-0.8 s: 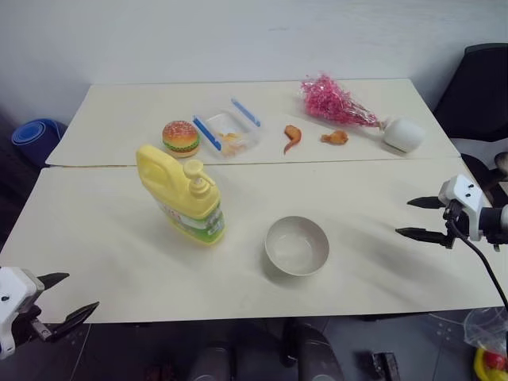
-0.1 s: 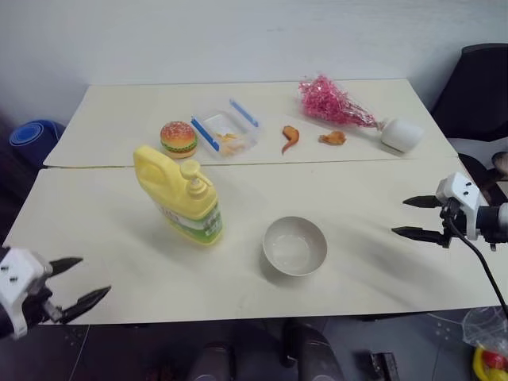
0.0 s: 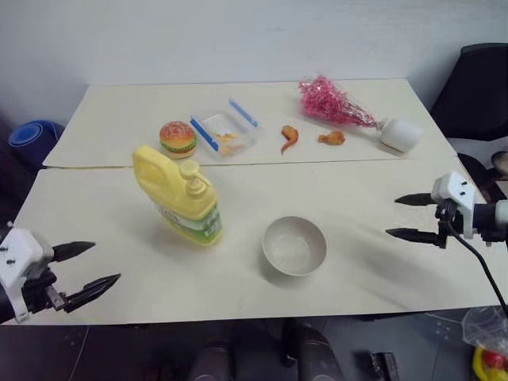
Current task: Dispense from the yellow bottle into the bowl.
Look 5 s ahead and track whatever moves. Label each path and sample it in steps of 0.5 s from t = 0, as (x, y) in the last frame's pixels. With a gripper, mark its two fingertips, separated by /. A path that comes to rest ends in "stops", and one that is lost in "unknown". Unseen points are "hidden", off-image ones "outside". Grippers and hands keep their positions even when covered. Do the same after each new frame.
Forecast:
grey bowl: (294, 246) (294, 246) (292, 244) (290, 242) (282, 224) (252, 199) (247, 194) (243, 206) (227, 220) (222, 224) (220, 225)
yellow bottle pump head: (191, 170) (187, 171) (186, 171) (186, 171) (183, 172) (180, 172) (175, 173) stops
left gripper: (96, 244)/(121, 275) (173, 274)/(169, 337) (179, 256)/(178, 318) (186, 238)/(186, 298) (173, 187)/(177, 243) (152, 153)/(153, 166) (167, 153)/(167, 157) (174, 158)/(173, 162) (181, 165)/(180, 168) stops
right gripper: (394, 201)/(385, 231) (314, 253)/(324, 288) (306, 257)/(312, 282) (298, 261)/(301, 275) (287, 248)/(286, 255) (264, 225)/(264, 233) (265, 222)/(266, 229) (266, 234)/(269, 240) (254, 246)/(258, 251) (251, 250)/(255, 254) (250, 252)/(254, 255)

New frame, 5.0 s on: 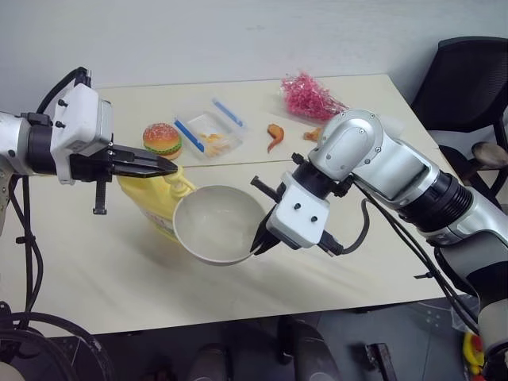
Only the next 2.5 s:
grey bowl: (220, 225) (219, 226) (225, 226) (253, 218) (282, 211) (293, 208)
left gripper: (179, 167)/(178, 171) (179, 172)/(178, 176) (174, 173)/(175, 180) (146, 178)/(155, 203) (118, 183)/(136, 226) (96, 185)/(118, 234)
right gripper: (250, 252)/(254, 255) (250, 253)/(254, 256) (253, 250)/(257, 255) (269, 235)/(274, 247) (285, 219)/(290, 240) (295, 204)/(302, 236)

